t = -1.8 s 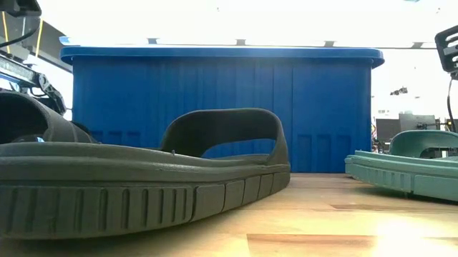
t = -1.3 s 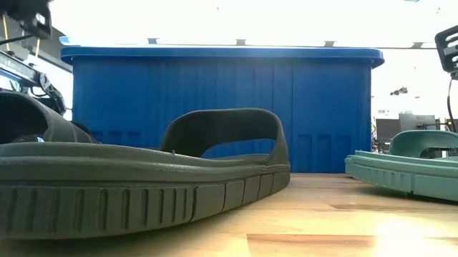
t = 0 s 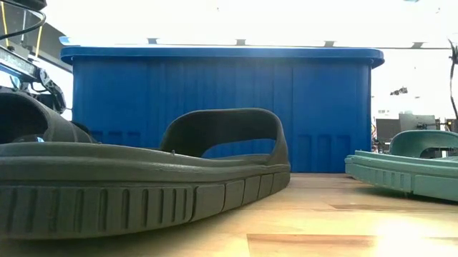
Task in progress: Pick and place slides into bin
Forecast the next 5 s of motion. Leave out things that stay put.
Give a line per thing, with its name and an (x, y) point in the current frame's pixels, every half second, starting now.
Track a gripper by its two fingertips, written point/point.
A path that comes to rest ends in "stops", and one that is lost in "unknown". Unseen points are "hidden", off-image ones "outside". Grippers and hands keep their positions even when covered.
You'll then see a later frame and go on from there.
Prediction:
mint green slide: (409, 156) (409, 156) (409, 156) (409, 156) (409, 156) (406, 158) (402, 160) (398, 151) (387, 130) (333, 83) (280, 24)
right gripper: outside outside outside outside (391, 104)/(391, 88) (378, 149)/(380, 136) (372, 161)/(369, 155) (362, 144)/(359, 140) (337, 100)/(334, 96) outside outside

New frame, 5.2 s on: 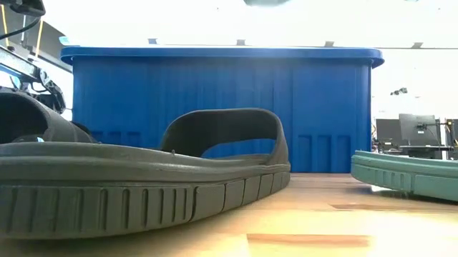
mint green slide: (266, 1) (269, 22) hidden hidden hidden hidden hidden hidden hidden hidden hidden
mint green slide: (414, 176) (414, 176) (414, 176) (414, 176) (414, 176) (413, 177) (413, 179) (413, 181) (410, 164) (401, 79) (316, 67)
right gripper: outside outside (266, 8)/(270, 6) (271, 10)/(275, 8) (349, 40)/(355, 37) (394, 80)/(409, 78) (364, 127)/(397, 126) (342, 166)/(382, 165) (345, 150)/(356, 146) (329, 42)/(339, 40) outside

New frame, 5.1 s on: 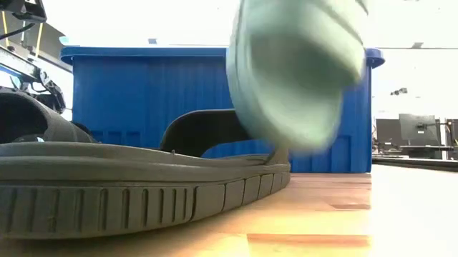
mint green slide: (296, 68) (265, 13) (281, 23) hidden hidden hidden hidden hidden hidden hidden hidden
right gripper: outside outside outside (267, 42)/(270, 40) (259, 75)/(264, 74) (239, 66)/(243, 64) (220, 47)/(223, 46) (218, 37)/(221, 36) (218, 32)/(222, 32) stops

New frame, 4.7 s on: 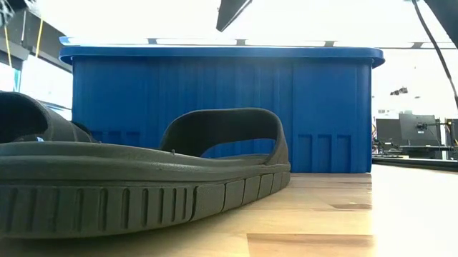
black slide: (63, 143) (63, 143) (63, 143) (63, 143) (63, 143) (62, 144) (60, 145) (59, 145) (59, 146) (79, 146) (73, 130)
dark gray slide: (34, 131) (34, 131) (34, 131) (34, 131) (34, 131) (33, 131) (32, 131) (30, 131) (30, 131) (30, 131) (21, 131)
left gripper: outside outside outside (58, 81)/(68, 77) (57, 115)/(64, 108) (50, 127)/(58, 120) (41, 134)/(52, 128) (32, 141)/(46, 136) (34, 156)/(47, 150) (39, 154)/(44, 151) (34, 121)/(40, 119)
right gripper: (217, 29)/(221, 31) (216, 29)/(220, 31) (218, 29)/(222, 32) (219, 30)/(224, 32) (220, 31)/(225, 33) (226, 33)/(230, 35) (233, 36)/(237, 37) (240, 39)/(243, 40) (250, 54)/(254, 54) stops

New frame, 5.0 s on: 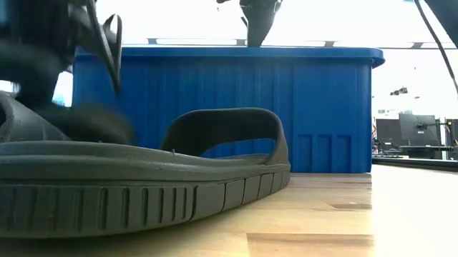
black slide: (73, 130) (43, 64) hidden (203, 2) (255, 31) hidden hidden hidden hidden hidden hidden
left gripper: (34, 121)/(40, 119) outside outside outside (232, 49)/(236, 47) (205, 84)/(210, 83) (208, 80)/(215, 78) (210, 77)/(218, 76) outside outside (179, 61)/(212, 50)
right gripper: (250, 54)/(254, 54) (258, 51)/(262, 51) (271, 6)/(275, 6) outside outside outside outside outside outside outside (322, 2)/(326, 3)

